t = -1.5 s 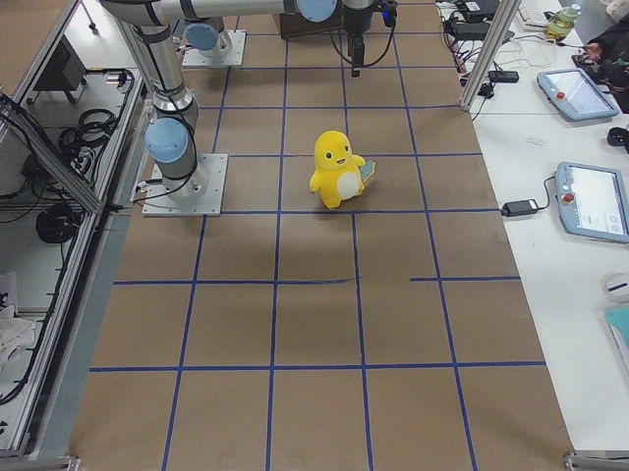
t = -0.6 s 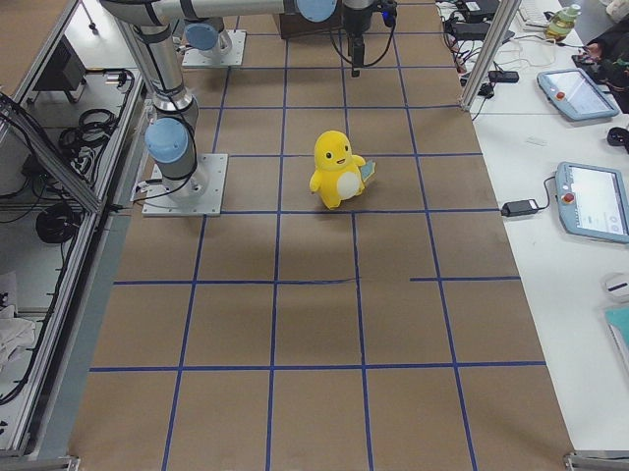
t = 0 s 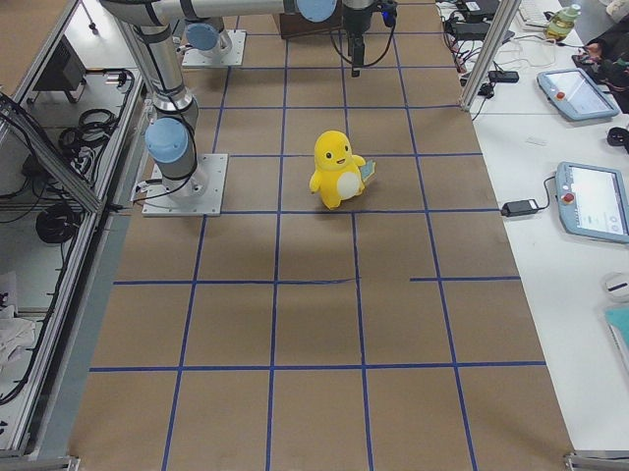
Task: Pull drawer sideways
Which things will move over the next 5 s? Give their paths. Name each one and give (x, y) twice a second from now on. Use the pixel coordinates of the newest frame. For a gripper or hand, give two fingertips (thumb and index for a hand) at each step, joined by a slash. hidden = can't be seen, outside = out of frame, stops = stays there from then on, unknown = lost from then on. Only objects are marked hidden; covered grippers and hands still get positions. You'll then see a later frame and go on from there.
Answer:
robot's left gripper: outside outside outside outside outside outside/(338, 12) outside/(337, 14) outside/(338, 13) outside/(338, 10) stops

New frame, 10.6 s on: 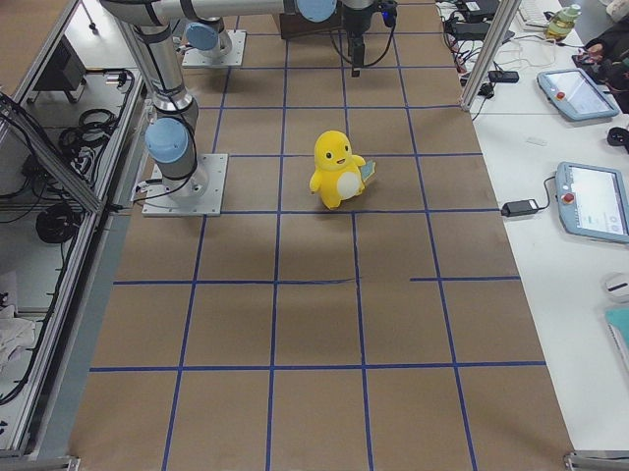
robot's left gripper: outside outside/(324, 0) outside/(324, 2) outside/(325, 0) outside outside/(325, 1) outside/(325, 3) outside/(326, 4) (327, 3)/(328, 7) (328, 5)/(329, 9) (330, 7)/(331, 11)

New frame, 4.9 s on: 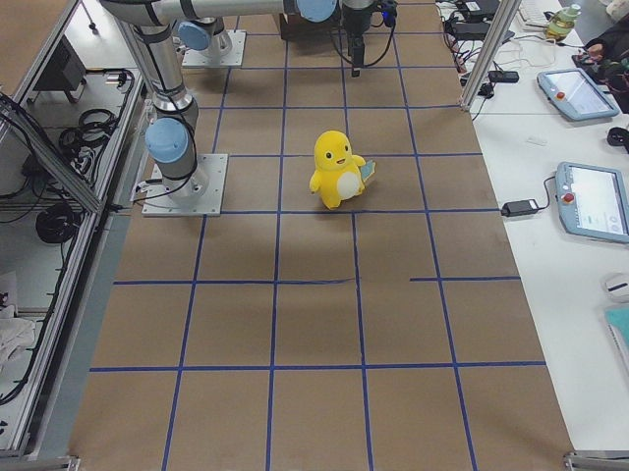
human hand: outside outside outside outside outside outside outside outside outside (90, 171)/(87, 180) (79, 126)/(78, 134)
robot's left gripper: (330, 6)/(331, 10) (331, 9)/(332, 13) (333, 10)/(334, 14) (333, 10)/(334, 15) (333, 11)/(334, 15) (334, 12)/(335, 16) (335, 14)/(337, 18) (334, 2)/(339, 22) outside/(342, 12) outside outside

